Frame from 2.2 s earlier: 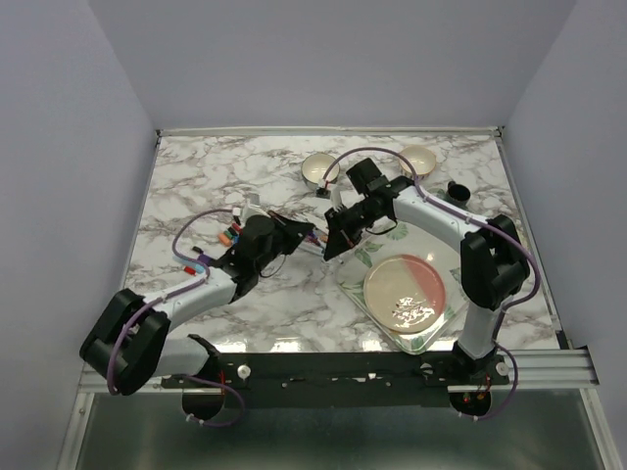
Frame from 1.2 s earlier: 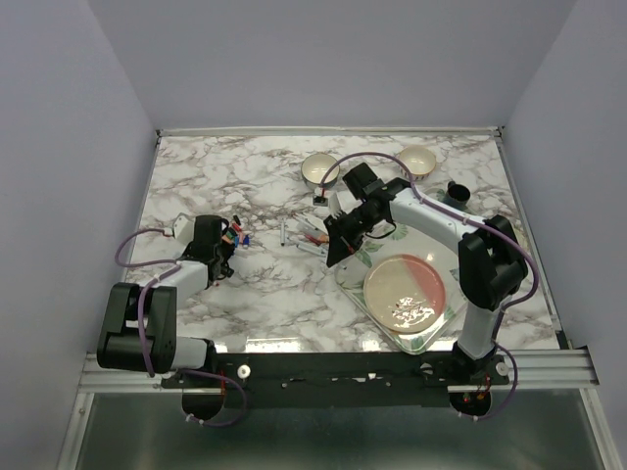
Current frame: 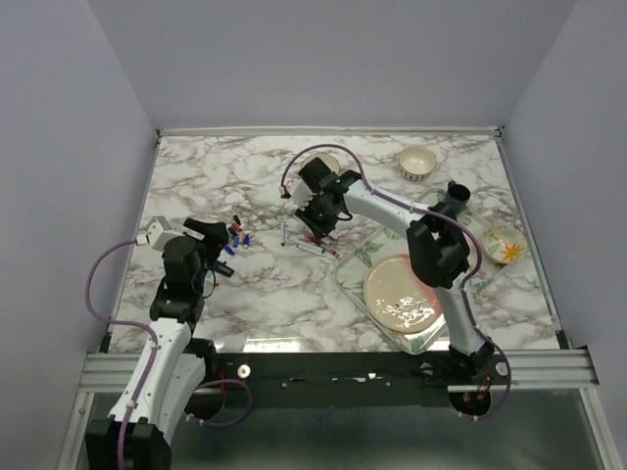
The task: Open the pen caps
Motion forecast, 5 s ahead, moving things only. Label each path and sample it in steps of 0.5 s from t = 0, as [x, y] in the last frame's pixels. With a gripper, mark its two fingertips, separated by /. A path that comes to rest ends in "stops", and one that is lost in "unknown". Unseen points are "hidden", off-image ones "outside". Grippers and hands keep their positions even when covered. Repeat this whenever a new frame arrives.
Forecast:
black highlighter with purple tip: [220, 267] [220, 267] [220, 267] [220, 267] [220, 267] [220, 267] [220, 267] [218, 264] [215, 254] [244, 249] [292, 247]
robot's left gripper: [207, 242]/[222, 224] [210, 270]/[224, 248] [207, 279]/[215, 267] [208, 271]/[216, 258] [209, 277]/[219, 263] [211, 275]/[222, 262] [213, 271]/[221, 261] [216, 274]/[224, 265] [217, 269]/[222, 263] [243, 247]/[248, 243] [292, 248]/[296, 249]
robot's right gripper: [317, 238]/[319, 234] [320, 236]/[323, 231] [315, 227]/[318, 221] [316, 234]/[318, 228] [316, 234]/[318, 229] [315, 235]/[317, 229] [315, 235]/[317, 230] [315, 236]/[317, 231] [315, 237]/[317, 232] [312, 248]/[313, 243] [317, 243]/[321, 232]

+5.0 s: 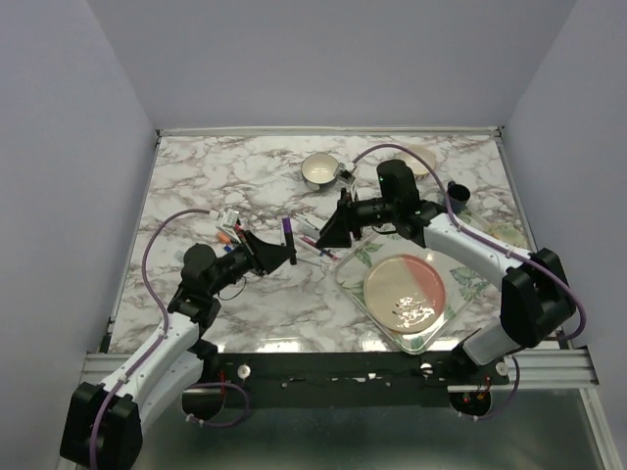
black highlighter with purple tip: [291, 247] [300, 254] [308, 253] [306, 251] [304, 256] [306, 267] [308, 267] [309, 264] [307, 261] [301, 256] [300, 261]
purple highlighter cap: [286, 225] [295, 231] [301, 230] [297, 230] [291, 237] [293, 252] hidden hidden hidden hidden hidden
robot's left gripper: [291, 247]/[294, 247] [300, 254]/[304, 254] [307, 252]/[312, 252] [304, 251]/[310, 250] [279, 245]/[294, 240] [288, 241]/[297, 239] [300, 241]/[304, 240] [299, 238]/[302, 238] [296, 233]/[299, 233] [292, 222]/[295, 221] [243, 184]/[246, 183]
robot's right gripper: [315, 245]/[319, 234] [309, 231]/[315, 227] [299, 242]/[306, 239] [298, 244]/[298, 244] [295, 248]/[295, 248] [298, 267]/[298, 267] [300, 262]/[300, 262] [300, 262]/[299, 258] [302, 261]/[300, 258] [297, 254]/[297, 254] [297, 264]/[297, 264]

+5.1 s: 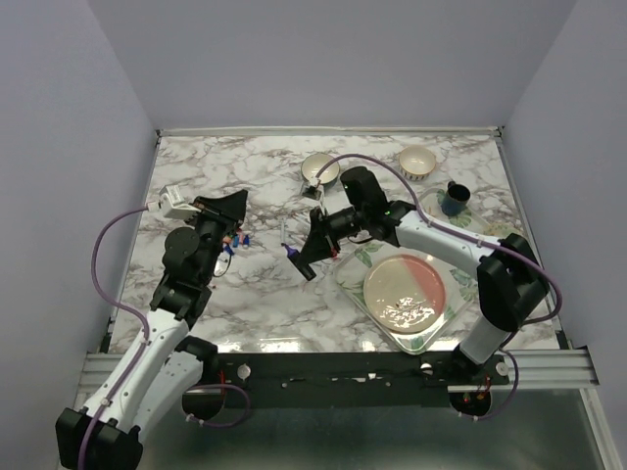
black highlighter with purple tip: [300, 262] [304, 257] [308, 252] [312, 247] [314, 242] [316, 236] [315, 234] [315, 237] stops
robot's left gripper: [240, 192]/[243, 190] [217, 244]/[219, 241] [217, 243]/[219, 239] [215, 245]/[218, 240] [212, 246]/[219, 236] [203, 240]/[216, 220] [200, 254]/[216, 230] [202, 261]/[217, 236] [199, 262]/[213, 238] [197, 255]/[203, 246] [197, 253]/[203, 245]
robot's right gripper: [298, 261]/[298, 261] [305, 253]/[305, 253] [308, 249]/[308, 249] [310, 246]/[310, 246] [312, 243]/[312, 243] [316, 238]/[316, 238] [311, 236]/[312, 235] [312, 237]/[315, 233] [312, 229]/[315, 225] stops

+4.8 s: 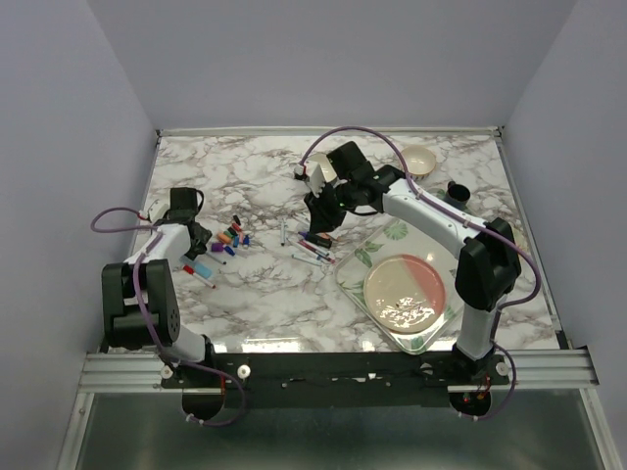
white pen with black end: [213, 257] [210, 256] [208, 255] [256, 245] [288, 240] [293, 241] [291, 243] [295, 244] [298, 244] [294, 241] [292, 240]
small black pen cap: hidden hidden hidden [247, 230] [282, 226] [288, 227] [285, 229] hidden hidden hidden hidden
robot's left gripper: [196, 251]/[202, 242] [199, 249]/[200, 248] [196, 241]/[196, 241] [266, 227]/[266, 227] [289, 228]/[289, 228] [286, 231]/[286, 231] [285, 232]/[285, 232] [298, 230]/[298, 230] [291, 227]/[298, 224] [297, 223]/[297, 223] [241, 175]/[241, 175]
robot's right gripper: [311, 232]/[313, 227] [310, 233]/[312, 229] [308, 236]/[310, 233] [299, 257]/[299, 253] [295, 257]/[295, 253] [295, 258]/[296, 254] [296, 256]/[299, 250] [299, 251]/[299, 251] [297, 254]/[297, 254] stops

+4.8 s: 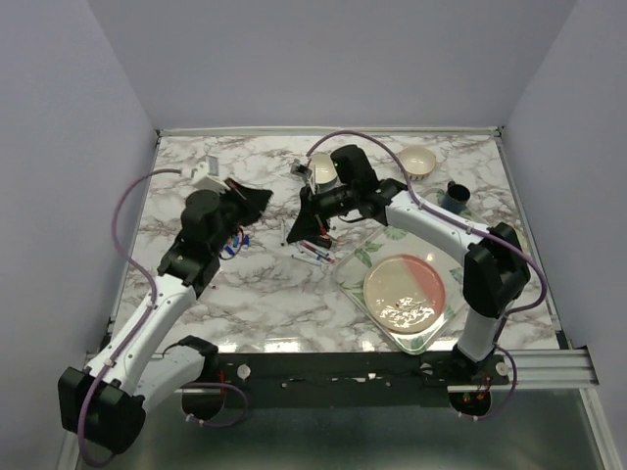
white pen with black end: [288, 235] [297, 248] [299, 250] [299, 251] [307, 245] [313, 247] stops
robot's left gripper: [268, 191]/[268, 191] [237, 203]/[237, 203] [224, 250]/[224, 249] [218, 260]/[224, 253] [204, 246]/[220, 228] [204, 264]/[221, 242] [201, 280]/[216, 256] [200, 284]/[209, 269] [188, 269]/[196, 257] [184, 256]/[192, 247] [182, 261]/[191, 252]
robot's right gripper: [288, 239]/[288, 239] [297, 254]/[297, 254] [299, 255]/[299, 255] [300, 254]/[300, 254] [306, 242]/[306, 242] [317, 241]/[318, 239] [317, 243]/[319, 240] [313, 234]/[315, 230] [310, 236]/[312, 232] stops

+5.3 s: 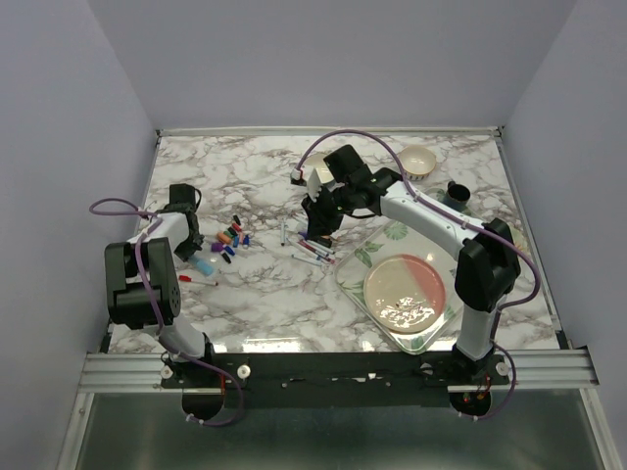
light blue highlighter: [197, 262] [205, 254] [238, 249] [266, 253] [277, 259] [279, 260] [280, 260] [280, 260] [254, 246] [203, 225] [179, 223]
light blue highlighter cap: [208, 269] [215, 262] [249, 262] [278, 271] [289, 276] [293, 275] [293, 274] [294, 273] [294, 273] [286, 270] [275, 264]
robot's left gripper: [185, 257]/[190, 253] [196, 247]/[201, 242] [238, 234]/[242, 231] [258, 248]/[261, 244] [269, 252]/[272, 248] [269, 254]/[272, 250] [271, 255]/[276, 246] [273, 252]/[276, 248] [266, 247]/[269, 242] [198, 222]/[200, 216] [172, 220]/[177, 216]
robot's right gripper: [308, 236]/[309, 232] [308, 241]/[309, 238] [300, 262]/[300, 254] [286, 273]/[288, 262] [283, 276]/[289, 262] [285, 271]/[285, 271] [283, 273]/[284, 273] [283, 276]/[285, 270] [281, 271]/[283, 267] [281, 275]/[283, 271] [259, 256]/[263, 254]

